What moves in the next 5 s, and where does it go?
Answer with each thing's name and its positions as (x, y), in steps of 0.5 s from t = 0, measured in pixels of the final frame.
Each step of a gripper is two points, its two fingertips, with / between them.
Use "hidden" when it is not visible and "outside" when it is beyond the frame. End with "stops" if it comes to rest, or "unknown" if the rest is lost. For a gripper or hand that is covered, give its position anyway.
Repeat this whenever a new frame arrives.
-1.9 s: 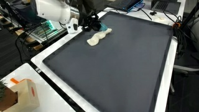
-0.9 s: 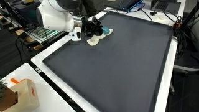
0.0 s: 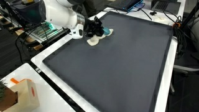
blue plastic scoop: (105, 31) (105, 31) (105, 31) (105, 31) (105, 31) (105, 31) (104, 29) (106, 22) (104, 15) (100, 8) (99, 3)
gripper: (99, 33)/(102, 28) (99, 33)/(103, 28) (98, 33)/(102, 28) (98, 33)/(102, 28) (99, 33)/(103, 28) (99, 32)/(103, 27) (98, 29)/(102, 23) (100, 20)/(104, 15) (99, 11)/(104, 6) (95, 2)/outside outside

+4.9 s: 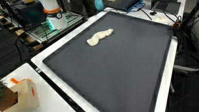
blue plastic scoop: (99, 3) (98, 3) (94, 18) (86, 30) (76, 31) (79, 31) (83, 32) (88, 33) (99, 35) (103, 33) (107, 30)
gripper: outside outside (90, 10)/(98, 9) (85, 22)/(93, 24) (78, 21)/(85, 26) (80, 23)/(86, 28) (85, 23)/(90, 29) (93, 22)/(97, 28) (102, 25)/(105, 29) (106, 24)/(109, 27) (107, 20)/(110, 22)

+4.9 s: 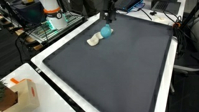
blue plastic scoop: (106, 31) (108, 28) (110, 25) (111, 22) (110, 21) (109, 19) (107, 20) (105, 22) (104, 25) (103, 27) (102, 32)
gripper: (107, 21)/(110, 23) (108, 18)/(111, 18) (109, 18)/(112, 15) (109, 17)/(112, 13) (107, 17)/(110, 11) (105, 17)/(108, 11) (102, 18)/(105, 11) (100, 21)/(103, 14) (97, 24)/(100, 17) (96, 26)/(99, 20) (95, 31)/(99, 24)

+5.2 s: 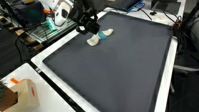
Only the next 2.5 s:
blue plastic scoop: (101, 35) (99, 40) (98, 35) (96, 30) (96, 24) (95, 18)
gripper: (94, 33)/(99, 27) (93, 36)/(99, 32) (92, 34)/(99, 31) (92, 25)/(99, 22) (90, 16)/(97, 13) (91, 10)/(98, 8)

